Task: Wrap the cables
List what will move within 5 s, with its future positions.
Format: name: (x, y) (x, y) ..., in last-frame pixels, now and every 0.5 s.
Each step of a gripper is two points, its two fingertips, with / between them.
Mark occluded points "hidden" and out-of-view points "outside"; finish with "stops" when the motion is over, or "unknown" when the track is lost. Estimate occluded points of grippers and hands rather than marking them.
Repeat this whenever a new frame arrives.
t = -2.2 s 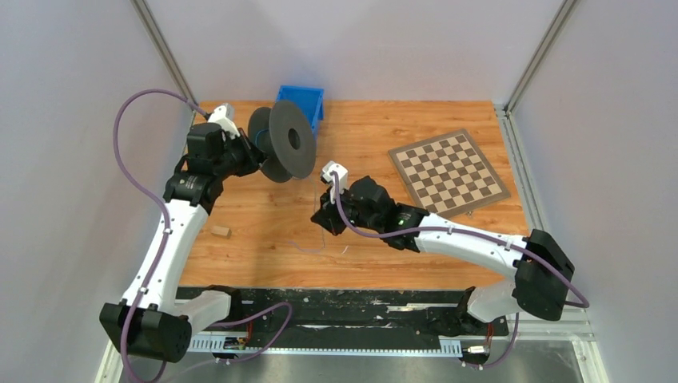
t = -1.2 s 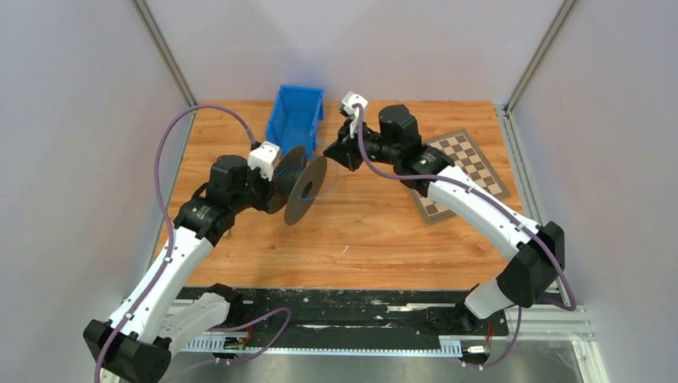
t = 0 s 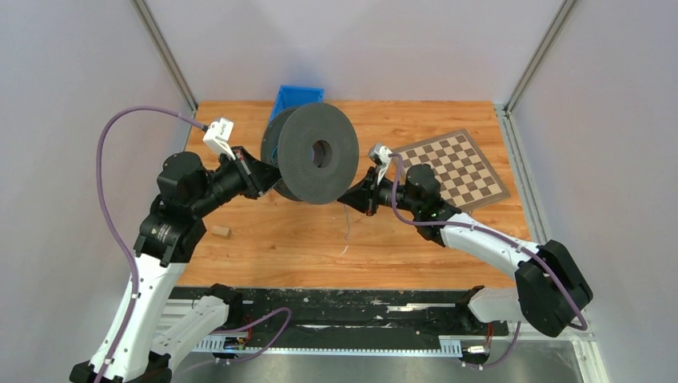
dark grey spool: (309, 152) (300, 141) (295, 138) (291, 140) (290, 147) (293, 151) (293, 152) (293, 154) (296, 161) (304, 170) (305, 177)
thin blue cable: (323, 181) (300, 152) (295, 147) (290, 145) (288, 148) (291, 152) (296, 156) (299, 161) (299, 167) (298, 172) (301, 176)
robot's left gripper: (287, 169)/(287, 169) (281, 159)/(281, 159) (278, 153)/(278, 153) (270, 155)/(270, 155) (271, 167)/(271, 167) (273, 168)/(273, 168) (273, 169)/(273, 169) (272, 170)/(272, 170) (278, 177)/(278, 177) (286, 181)/(286, 181) (286, 195)/(286, 195)
robot's right gripper: (337, 198)/(337, 197) (317, 214)/(317, 213) (313, 220)/(313, 219) (333, 231)/(337, 213) (330, 221)/(332, 206) (323, 217)/(324, 201) (320, 204)/(320, 202) (320, 207)/(320, 207) (305, 218)/(305, 217) (280, 200)/(281, 200) (285, 166)/(285, 166)

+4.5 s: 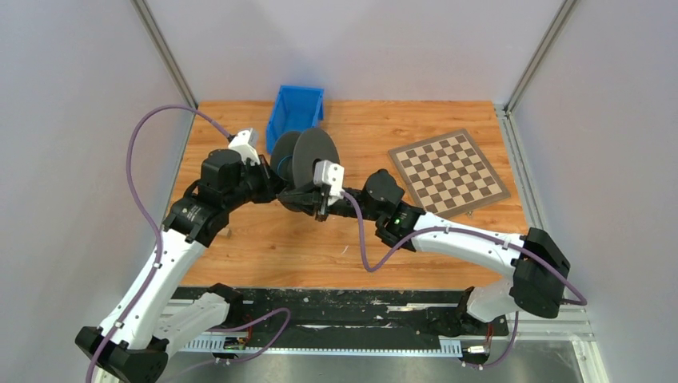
dark grey spool: (304, 170) (305, 178) (305, 185) (311, 190) (315, 192) (316, 194) (317, 196) (318, 197) (318, 198) (314, 196) (324, 203)
thin blue cable: (298, 172) (301, 177) (304, 181) (309, 187) (313, 189) (314, 191) (315, 192) (316, 194) (316, 195) (313, 195) (322, 200)
robot's left gripper: (287, 182)/(287, 182) (286, 195)/(286, 195) (284, 194)/(284, 194) (288, 196)/(288, 196) (291, 195)/(291, 195) (293, 190)/(293, 190) (295, 190)/(295, 190) (297, 192)/(297, 192) (297, 192)/(297, 192) (294, 188)/(294, 188) (306, 193)/(306, 193)
robot's right gripper: (279, 197)/(279, 197) (287, 164)/(288, 164) (309, 148)/(309, 148) (329, 154)/(329, 154) (330, 160)/(330, 161) (328, 172)/(328, 173) (329, 173)/(330, 174) (333, 170)/(335, 173) (338, 167)/(339, 171) (352, 161)/(357, 168) (362, 178)/(363, 166)

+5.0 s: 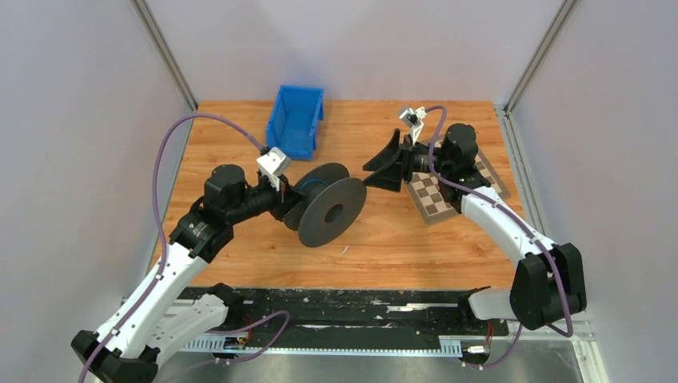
dark grey spool: (325, 204) (330, 214) (333, 218) (336, 217) (339, 217) (342, 214) (342, 210) (339, 199) (335, 183) (328, 168) (325, 164)
thin blue cable: (323, 201) (329, 211) (342, 226) (342, 232) (339, 227) (343, 225) (343, 219) (343, 214) (340, 200) (335, 186) (334, 181)
robot's left gripper: (307, 194)/(307, 194) (313, 203)/(313, 203) (313, 204)/(313, 204) (304, 201)/(309, 206) (304, 201)/(310, 208) (310, 205)/(310, 205) (311, 205)/(311, 205) (309, 196)/(309, 196) (303, 182)/(303, 182) (296, 169)/(296, 169) (293, 167)/(293, 167)
robot's right gripper: (363, 180)/(363, 168) (357, 201)/(353, 192) (356, 196)/(355, 195) (356, 189)/(356, 189) (356, 189)/(356, 188) (361, 189)/(360, 188) (361, 182)/(360, 180) (363, 162)/(363, 159) (385, 164)/(395, 156) (366, 233)/(372, 207) (350, 247)/(352, 222)

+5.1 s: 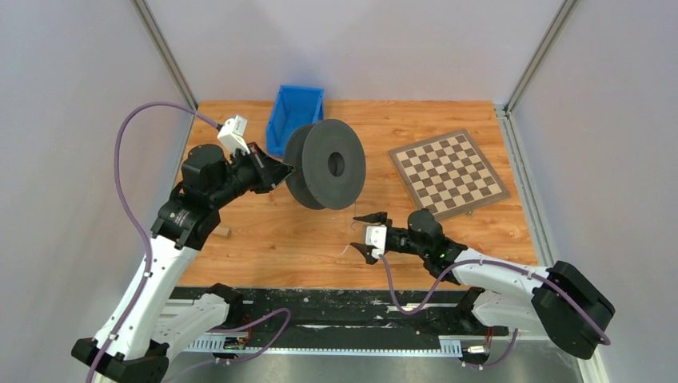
dark grey spool: (325, 164) (326, 165) (326, 168) (323, 181) (317, 191) (318, 195) (323, 200) (330, 203) (333, 200) (336, 188) (338, 178)
thin blue cable: (334, 181) (335, 182) (335, 184) (320, 190) (310, 194) (312, 192) (320, 193) (329, 204) (333, 202) (336, 189) (338, 179)
robot's left gripper: (293, 167)/(293, 167) (294, 167)/(294, 167) (295, 168)/(295, 168) (297, 181)/(297, 181) (295, 192)/(295, 192) (295, 193)/(295, 193) (297, 193)/(297, 193) (302, 188)/(302, 188) (302, 174)/(302, 174) (300, 162)/(300, 162) (305, 159)/(305, 159)
robot's right gripper: (350, 243)/(352, 220) (351, 233)/(352, 222) (352, 232)/(353, 231) (316, 220)/(316, 219) (288, 190)/(289, 189) (311, 163)/(311, 163) (331, 163)/(332, 162) (350, 163)/(350, 163) (360, 163)/(360, 163) (361, 171)/(361, 171) (359, 170)/(359, 171)

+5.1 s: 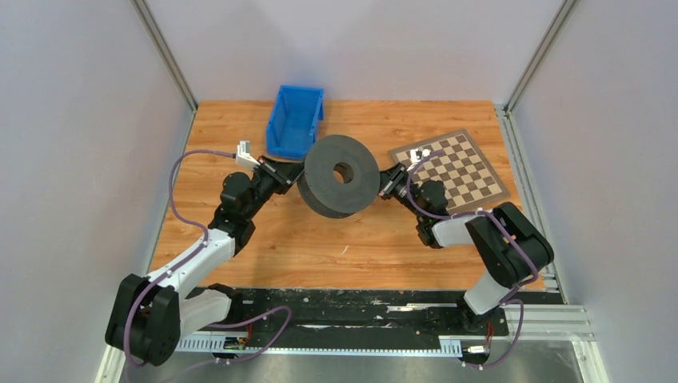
dark grey spool: (339, 176) (339, 175) (340, 175) (341, 180) (342, 181) (343, 183) (344, 185) (344, 187) (343, 187) (344, 190) (341, 197)
thin blue cable: (339, 177) (339, 176) (340, 176) (341, 181) (342, 182) (343, 184) (344, 186) (344, 188) (343, 188) (344, 191) (341, 198)
robot's left gripper: (306, 162)/(306, 162) (306, 162)/(306, 162) (308, 163)/(308, 163) (309, 168)/(309, 168) (309, 170)/(309, 170) (312, 169)/(312, 169) (314, 170)/(314, 170) (316, 171)/(316, 171) (304, 179)/(305, 176) (289, 185)/(295, 179) (264, 189)/(286, 186)
robot's right gripper: (357, 173)/(357, 173) (355, 175)/(355, 175) (358, 174)/(358, 174) (362, 175)/(363, 176) (367, 174)/(369, 177) (394, 166)/(399, 173) (380, 176)/(383, 181) (374, 182)/(373, 183) (372, 177)/(371, 177) (370, 175)/(370, 176) (362, 183)/(362, 184)

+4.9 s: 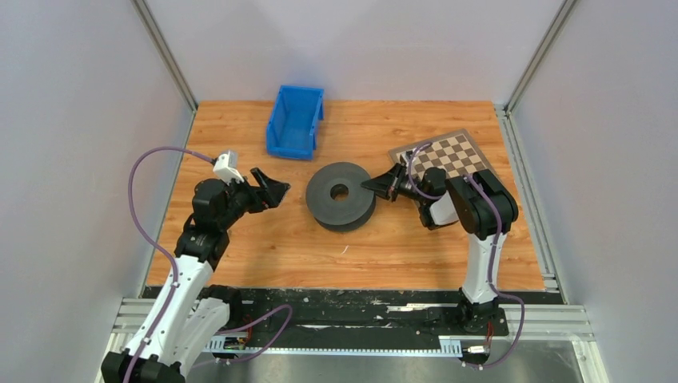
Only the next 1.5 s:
robot's left gripper: (266, 188)/(287, 184) (258, 195)/(283, 195) (263, 194)/(288, 198) (272, 190)/(294, 200)
robot's right gripper: (363, 182)/(363, 182) (365, 173)/(372, 188) (391, 164)/(412, 174) (424, 194)/(449, 196)

